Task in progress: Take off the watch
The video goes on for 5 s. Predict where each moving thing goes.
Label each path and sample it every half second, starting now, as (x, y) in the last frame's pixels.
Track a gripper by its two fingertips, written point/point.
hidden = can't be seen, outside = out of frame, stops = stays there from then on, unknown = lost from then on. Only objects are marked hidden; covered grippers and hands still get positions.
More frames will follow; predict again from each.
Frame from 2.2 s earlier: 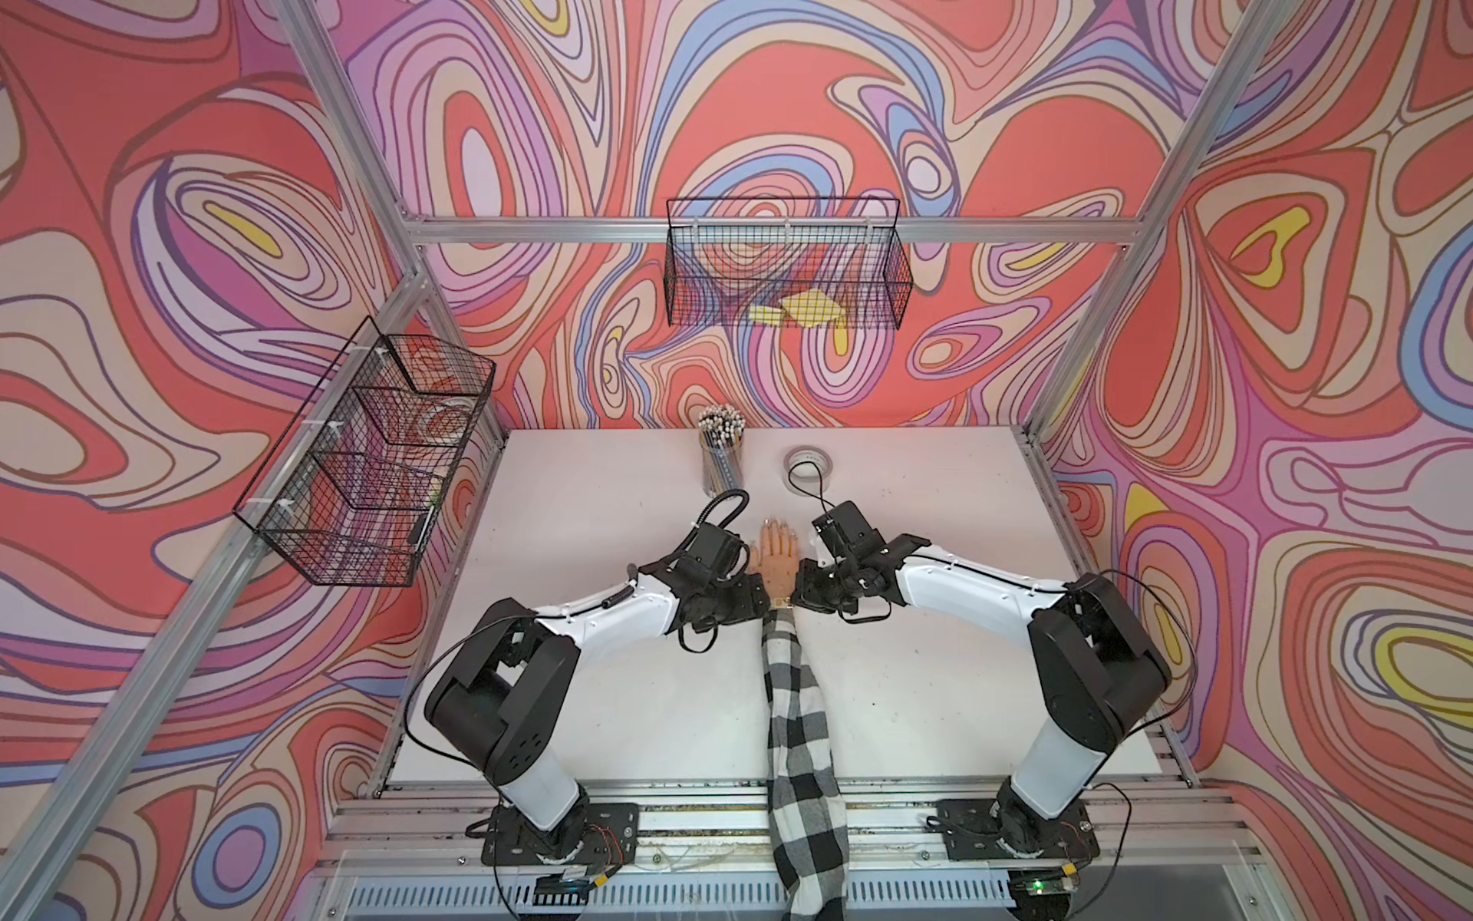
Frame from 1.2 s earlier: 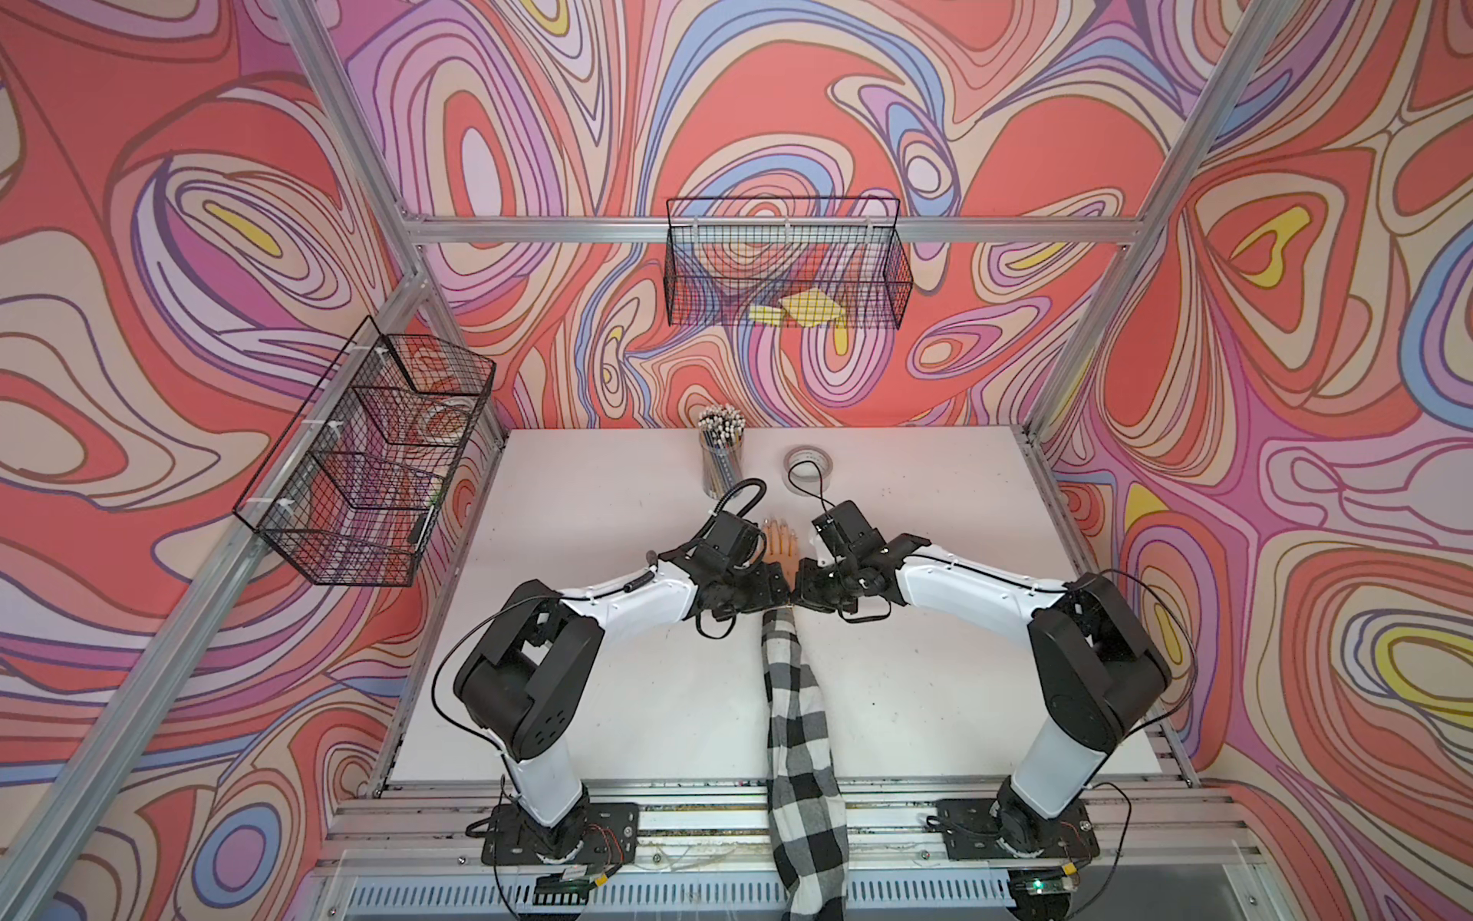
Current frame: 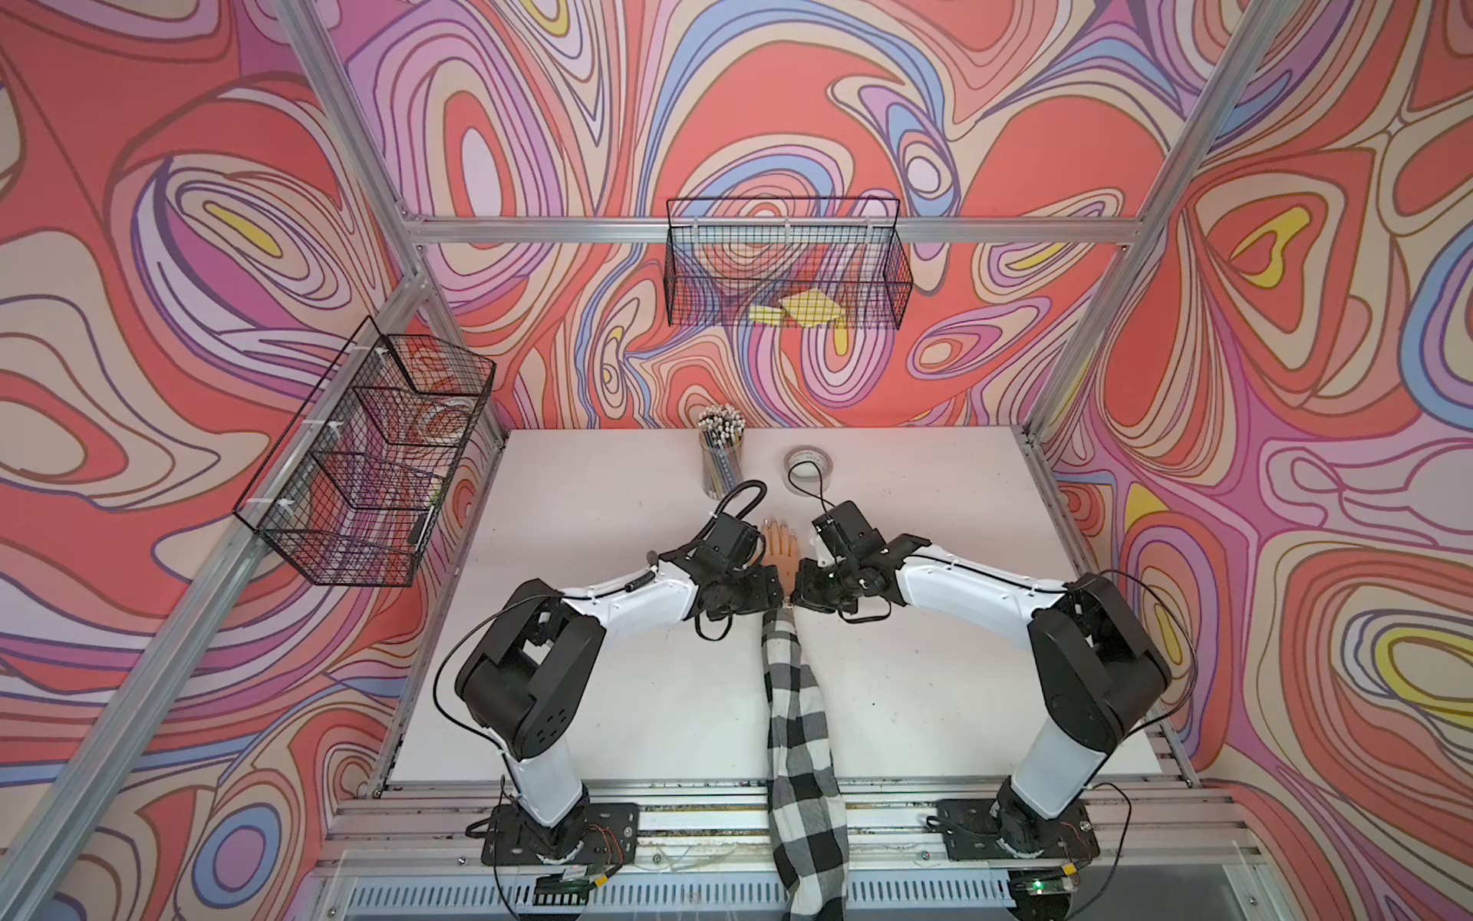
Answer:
robot's right gripper: (793, 599)/(794, 599) (793, 599)/(794, 600) (802, 556)/(815, 563) (795, 590)/(810, 606) (785, 586)/(797, 603) (781, 579)/(787, 593) (790, 586)/(796, 595) (791, 593)/(797, 599) stops

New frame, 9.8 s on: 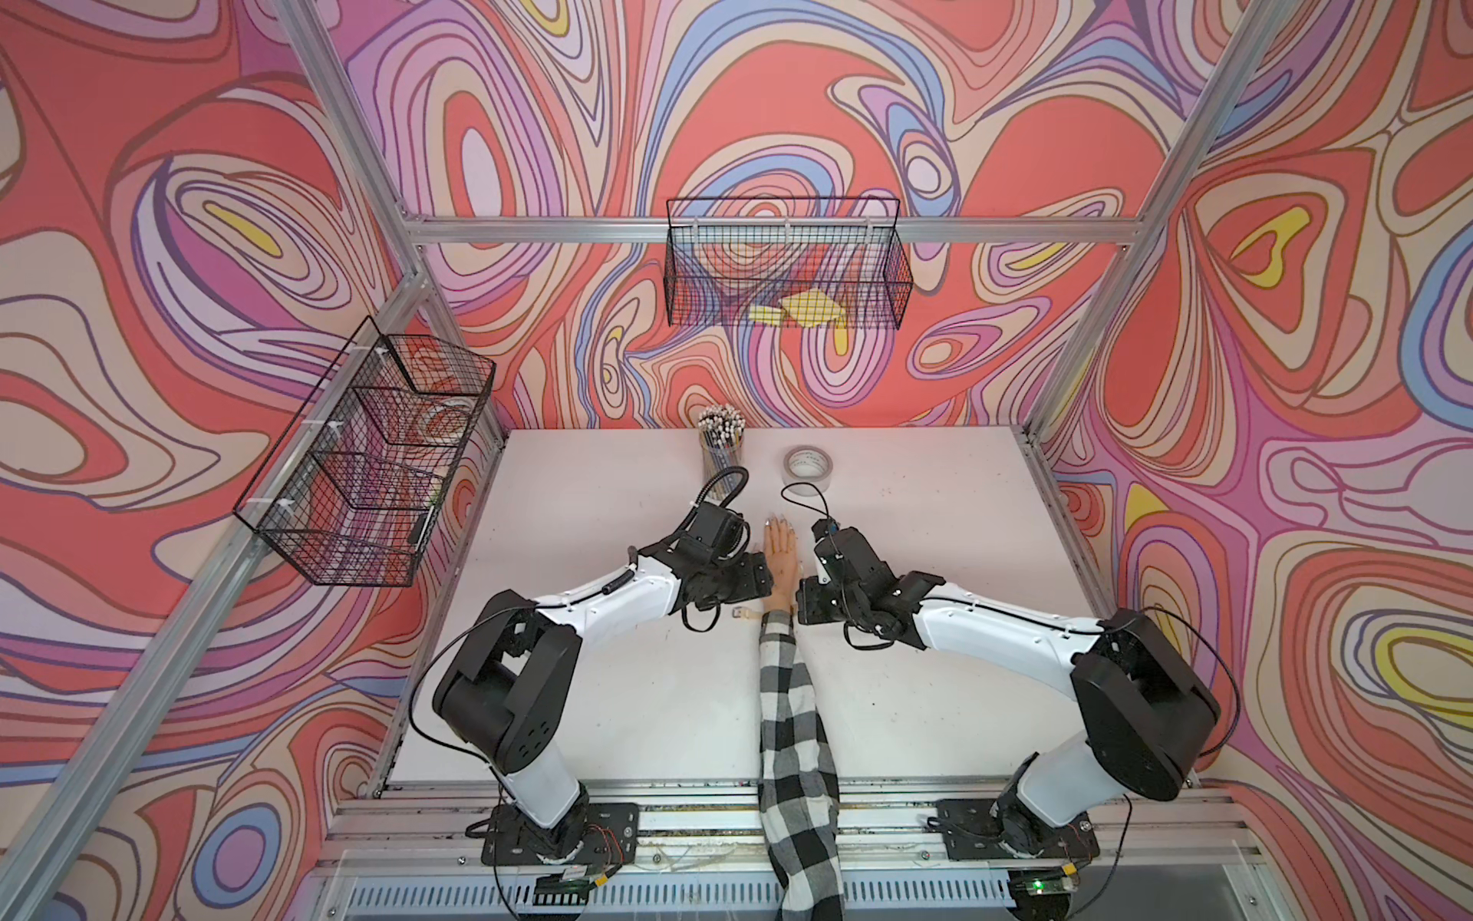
beige wristwatch: (771, 608) (799, 599) (835, 594) (899, 614) (932, 626) (891, 603) (891, 599) (884, 594) stops
robot's left gripper: (731, 591)/(772, 581) (726, 595)/(770, 584) (723, 592)/(773, 581) (722, 593)/(772, 582) (727, 600)/(777, 590) (733, 606)/(782, 595) (733, 608)/(782, 597) (733, 608)/(782, 597) (722, 595)/(772, 586) (666, 581)/(723, 576) (589, 541)/(651, 536)
robot's right gripper: (798, 596)/(800, 596) (803, 574)/(804, 574) (836, 561)/(837, 561) (914, 589)/(916, 590) (942, 605)/(943, 606) (889, 570)/(891, 570) (871, 561)/(873, 562) (851, 550)/(879, 562) (835, 524)/(884, 549) (844, 534)/(895, 546) (879, 513)/(935, 521)

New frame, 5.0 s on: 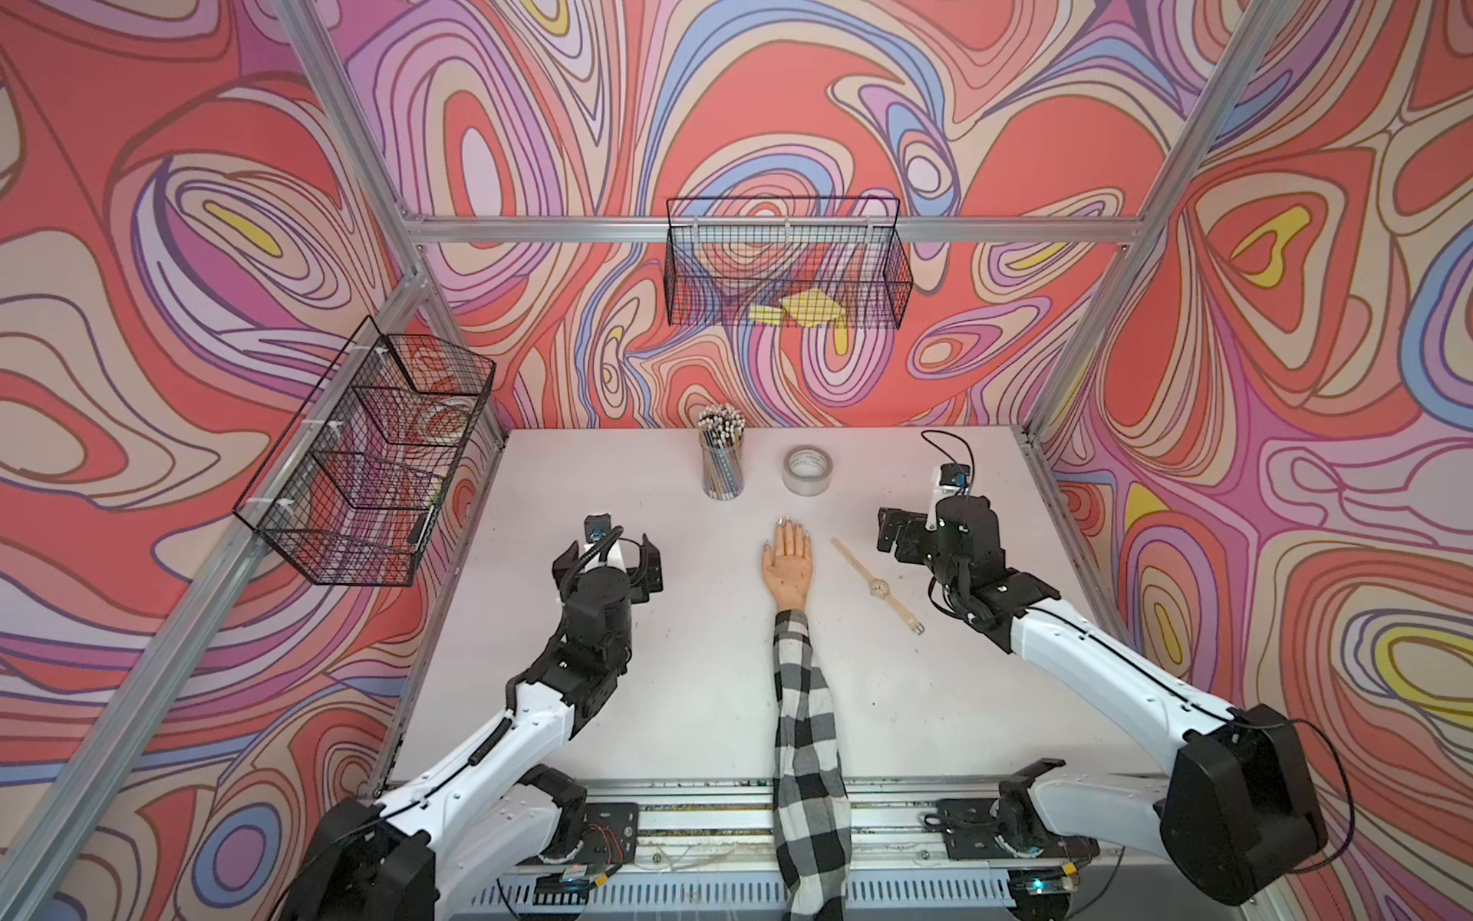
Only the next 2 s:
robot's left gripper: (580, 542)/(644, 537) (559, 576)/(617, 571) (563, 566)/(620, 564) stops
robot's right gripper: (882, 512)/(938, 519) (939, 526)/(995, 539) (937, 539)/(993, 549) (930, 537)/(984, 542) (931, 528)/(984, 533)

